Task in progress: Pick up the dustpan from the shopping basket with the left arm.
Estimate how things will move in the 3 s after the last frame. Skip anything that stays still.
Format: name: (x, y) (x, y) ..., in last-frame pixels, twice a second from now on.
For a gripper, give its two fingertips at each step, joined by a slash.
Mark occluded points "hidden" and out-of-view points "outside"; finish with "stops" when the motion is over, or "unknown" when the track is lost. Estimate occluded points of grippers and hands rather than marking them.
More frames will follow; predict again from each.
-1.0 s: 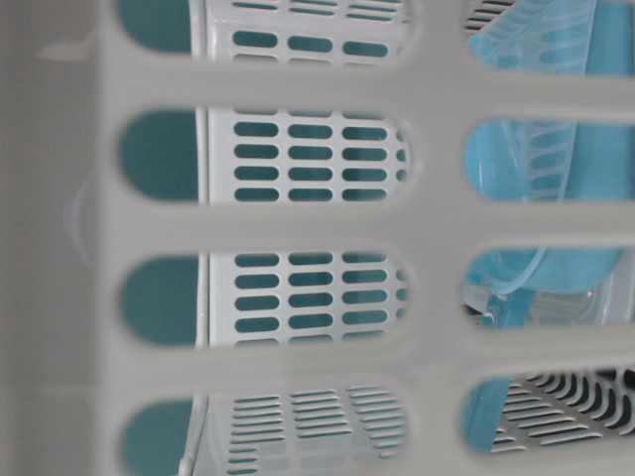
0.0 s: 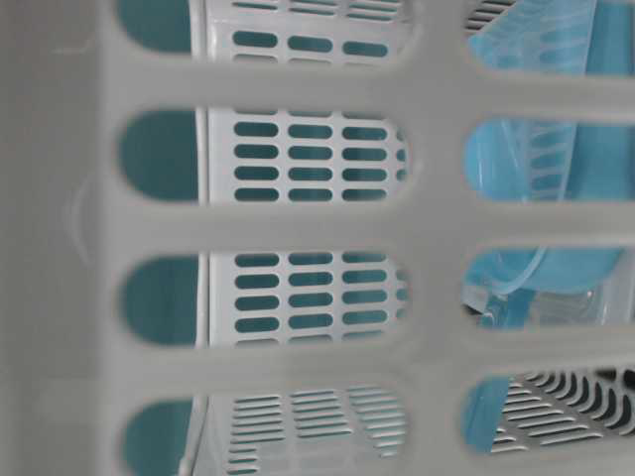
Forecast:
light blue dustpan with brush: (554, 178) (554, 178) (550, 178) (383, 178) (215, 177) hidden hidden
black robot gripper: outside (277, 315)/(285, 343) (454, 296)/(498, 320) (355, 304)/(382, 326) (256, 313)/(266, 332) outside outside

